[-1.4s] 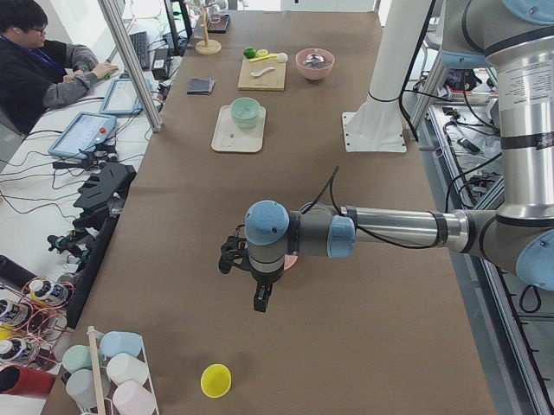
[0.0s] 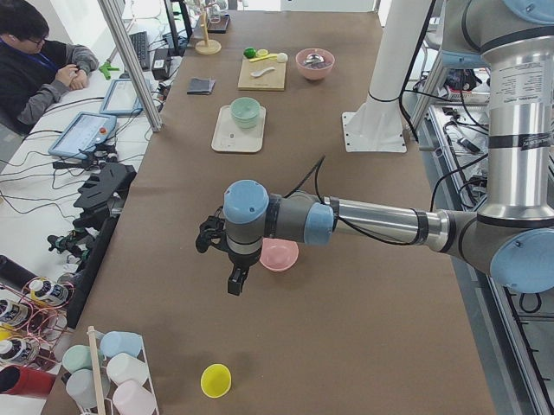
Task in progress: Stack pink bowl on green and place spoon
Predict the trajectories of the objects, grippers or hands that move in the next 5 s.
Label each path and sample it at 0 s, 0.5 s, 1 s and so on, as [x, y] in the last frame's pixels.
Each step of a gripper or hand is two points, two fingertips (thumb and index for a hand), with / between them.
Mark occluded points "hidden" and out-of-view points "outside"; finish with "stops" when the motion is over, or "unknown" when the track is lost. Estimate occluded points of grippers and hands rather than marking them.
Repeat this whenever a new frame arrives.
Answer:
small pink bowl: [279, 254] [279, 254] [279, 254] [279, 254] [279, 254] [279, 254] [279, 254] [268, 223] [256, 191] [251, 158] [250, 126]
robot's left gripper: [239, 289]/[251, 260] [237, 289]/[249, 260] [241, 286]/[252, 258] [259, 290]/[266, 263] [266, 290]/[272, 264] [272, 281]/[277, 262] [275, 275]/[278, 265] [274, 265]/[275, 264] [260, 226]/[260, 226] [241, 164]/[241, 163] [251, 117]/[251, 116]
robot's right gripper: [292, 2]/outside [291, 2]/outside [292, 8]/[290, 2] [290, 17]/[290, 10] [290, 21]/[290, 14] [290, 21]/[290, 15] [290, 21]/[290, 15] [290, 21]/[290, 15] [289, 21]/[289, 14] [284, 21]/[284, 14] [282, 22]/[282, 15]

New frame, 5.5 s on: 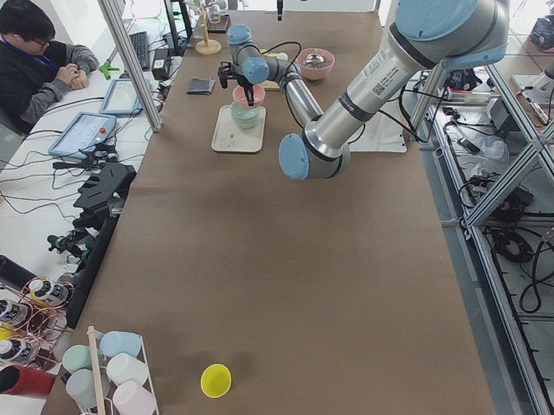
small pink bowl: [248, 96] [245, 101] [243, 106] stops
robot's left gripper: [252, 106]/[252, 105] [244, 112]/[244, 112] [247, 114]/[247, 114] [248, 115]/[248, 114] [247, 116]/[247, 115] [248, 117]/[248, 117] [246, 124]/[246, 113] [233, 140]/[235, 121] [219, 193]/[226, 171] [218, 268]/[233, 242] [226, 292]/[242, 265]
robot's right gripper: [281, 22]/[281, 15] [281, 22]/[281, 15] [281, 22]/[281, 15] [281, 22]/[281, 15] [281, 22]/[281, 15] [281, 22]/[281, 15] [281, 22]/[281, 15] [276, 26]/[276, 19] [266, 43]/[266, 35] [269, 61]/[264, 52] [273, 72]/[265, 65]

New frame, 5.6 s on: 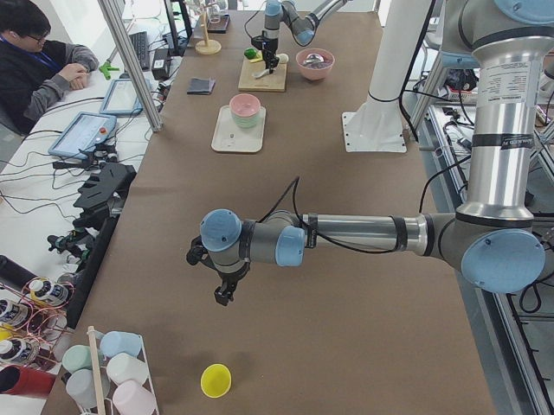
white spoon: [262, 72] [261, 71] [261, 71] [255, 72] [249, 73] [246, 81] [247, 89] [247, 96] [248, 104] [250, 106] [252, 107]
hand on the left: [80, 67]/[88, 73] [80, 67]/[88, 73] [80, 67]/[88, 73] [53, 52]/[59, 53] [26, 37]/[29, 33] outside outside outside [27, 40]/[32, 34] [30, 52]/[35, 46] [34, 65]/[38, 59]
hand on the right: [76, 80]/[73, 87] [76, 80]/[73, 87] [76, 80]/[73, 87] [70, 65]/[70, 75] [64, 50]/[68, 62] [46, 16]/[41, 11] [43, 14]/[36, 6] [44, 18]/[36, 11] [44, 22]/[36, 16] [41, 36]/[35, 36] [37, 51]/[33, 57]
robot's left gripper: [231, 297]/[246, 269] [233, 298]/[248, 271] [233, 299]/[249, 271] [237, 305]/[251, 276] [247, 301]/[256, 271] [258, 298]/[266, 267] [260, 300]/[268, 270] stops
robot's right gripper: [272, 74]/[268, 71] [270, 73]/[268, 70] [269, 71]/[267, 70] [263, 68]/[261, 67] [258, 75]/[258, 73] [256, 82]/[256, 80] [255, 97]/[255, 94] [257, 103]/[257, 100] [256, 104]/[256, 101] [253, 105]/[254, 93] [243, 90]/[244, 77]

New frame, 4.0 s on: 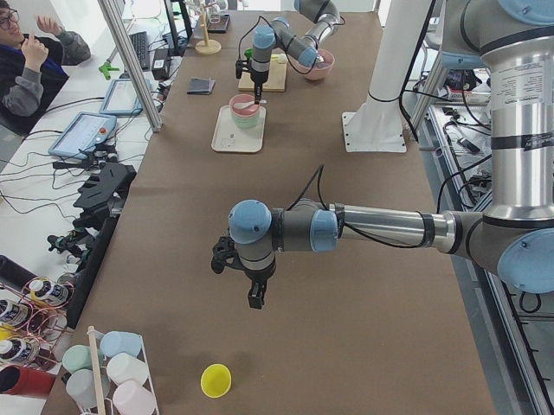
hand on the left: [27, 40]/[32, 34] [31, 53]/[35, 47] [35, 66]/[38, 59] [34, 65]/[37, 59] [34, 65]/[37, 59] [34, 65]/[37, 59] [33, 65]/[37, 59] [33, 64]/[38, 59] stops
hand on the right: [44, 22]/[36, 16] [41, 37]/[35, 37] [37, 52]/[33, 59] [37, 51]/[33, 58] [37, 51]/[33, 58] [36, 50]/[33, 57] [36, 51]/[32, 58] [37, 50]/[34, 58] [40, 48]/[37, 57] stops
robot's right gripper: [256, 104]/[256, 101] [253, 105]/[253, 93] [242, 88]/[244, 76] [237, 56]/[239, 47] [255, 21]/[255, 13] [280, 6]/outside [288, 3]/outside stops

